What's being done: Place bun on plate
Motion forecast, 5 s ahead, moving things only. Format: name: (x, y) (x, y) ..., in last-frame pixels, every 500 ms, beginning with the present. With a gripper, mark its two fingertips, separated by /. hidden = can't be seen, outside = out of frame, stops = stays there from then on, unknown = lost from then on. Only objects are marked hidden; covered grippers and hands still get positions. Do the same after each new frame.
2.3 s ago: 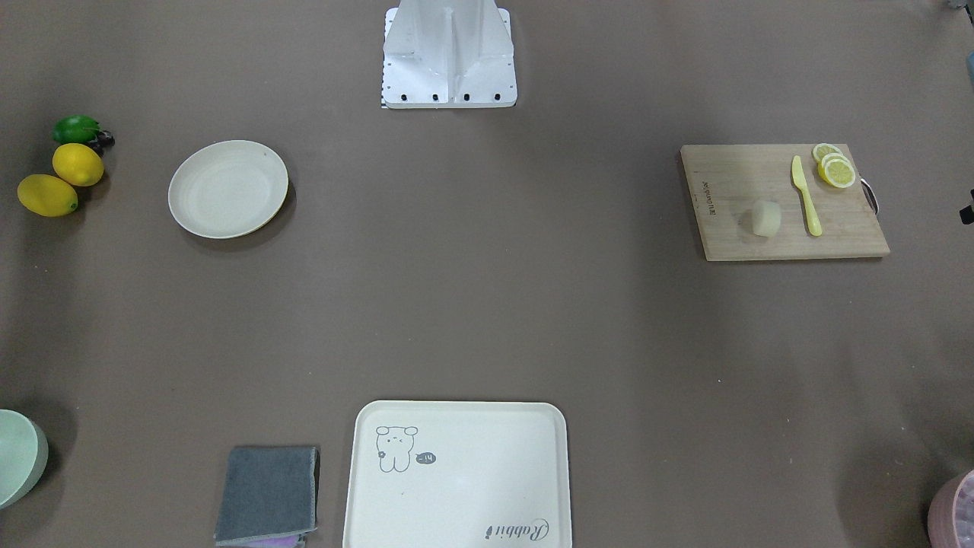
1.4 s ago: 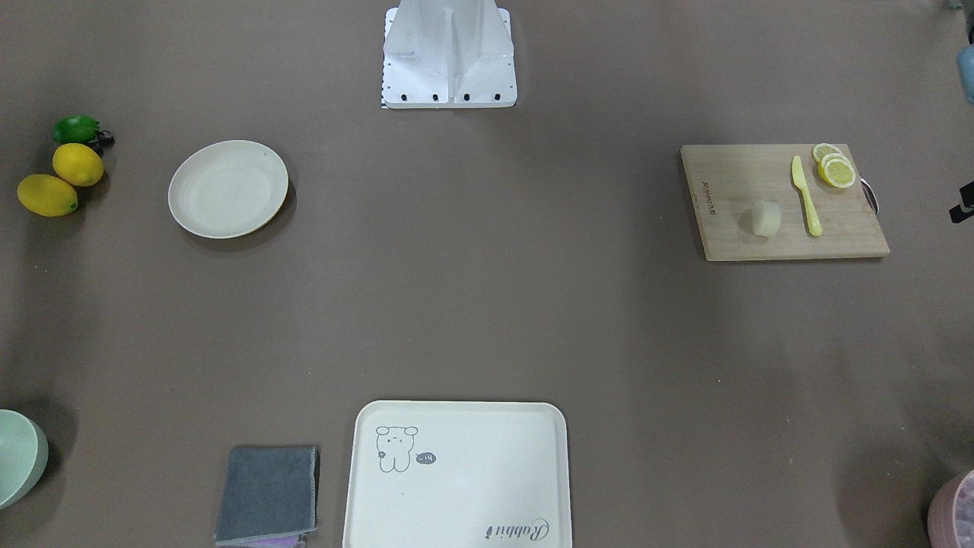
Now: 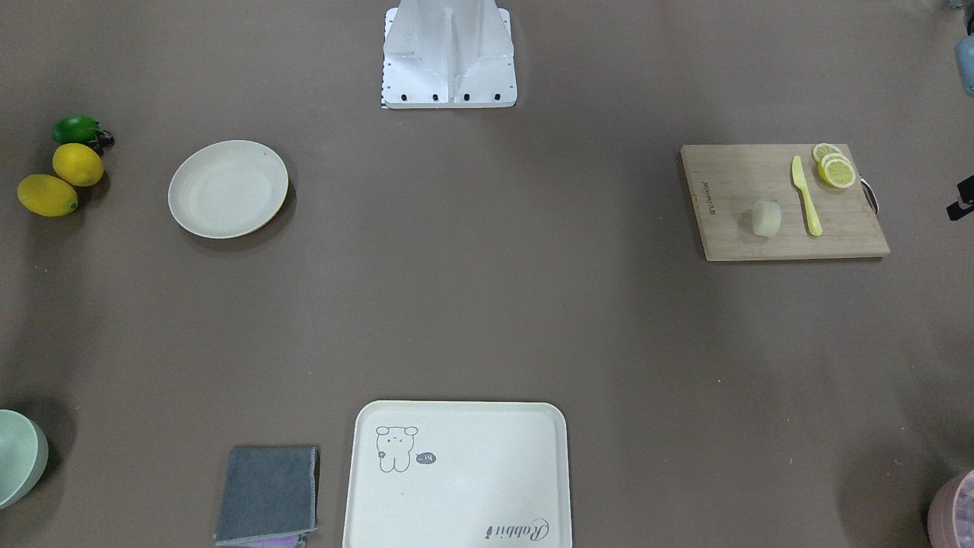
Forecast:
round cream plate: (228, 189) (228, 189) (228, 189) (228, 189) (228, 189) (228, 189) (266, 199) (310, 211) (369, 225) (439, 241) (453, 241)
robot's left gripper: outside/(959, 215) outside/(958, 214) outside/(957, 216) outside/(958, 219) outside/(958, 218) outside/(958, 217) outside/(957, 214) outside/(951, 215) (929, 221)/(872, 218) (856, 229)/(803, 226) (806, 220)/(757, 217)
robot's right gripper: outside outside (102, 231)/(52, 242) (187, 218)/(146, 228) (198, 210)/(165, 218) (199, 210)/(172, 216) (193, 212)/(190, 213) (236, 216)/(233, 216) (335, 229)/(333, 229) (392, 242)/(390, 243) (406, 243)/(403, 244)

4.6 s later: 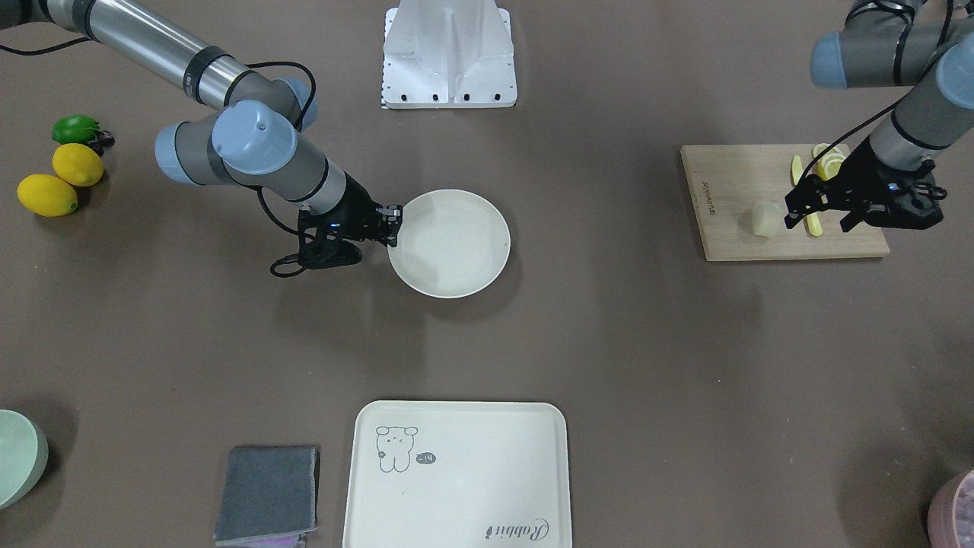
pale bun: (765, 218) (765, 218) (765, 218) (765, 218) (762, 220) (703, 218) (568, 213) (510, 217) (483, 225) (467, 230) (467, 230)
robot's left gripper: (848, 229)/(795, 226) (802, 219)/(753, 216) (790, 219)/(749, 217) (789, 221)/(756, 220) (779, 221)/(762, 220) (718, 233)/(703, 232) (576, 217)/(560, 216) (483, 220)/(468, 220) (481, 228)/(457, 229) (507, 210)/(456, 208) (699, 242)/(636, 232)
robot's right gripper: (396, 244)/(393, 244) (406, 243)/(404, 243) (410, 238)/(408, 238) (421, 235)/(397, 238) (424, 233)/(378, 240) (371, 250)/(323, 256) (260, 266)/(211, 275) (208, 273)/(158, 283) (205, 269)/(155, 280) (190, 270)/(141, 281) (65, 290)/(6, 305)

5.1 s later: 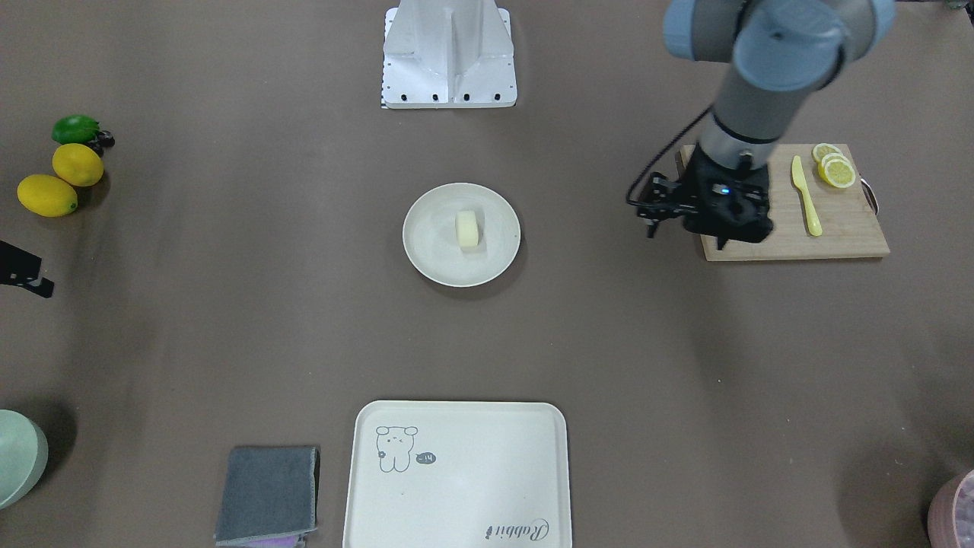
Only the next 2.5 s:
robot's left gripper: (794, 257)/(727, 243) outside outside outside outside outside
robot's right gripper: (4, 293)/outside outside outside outside stops

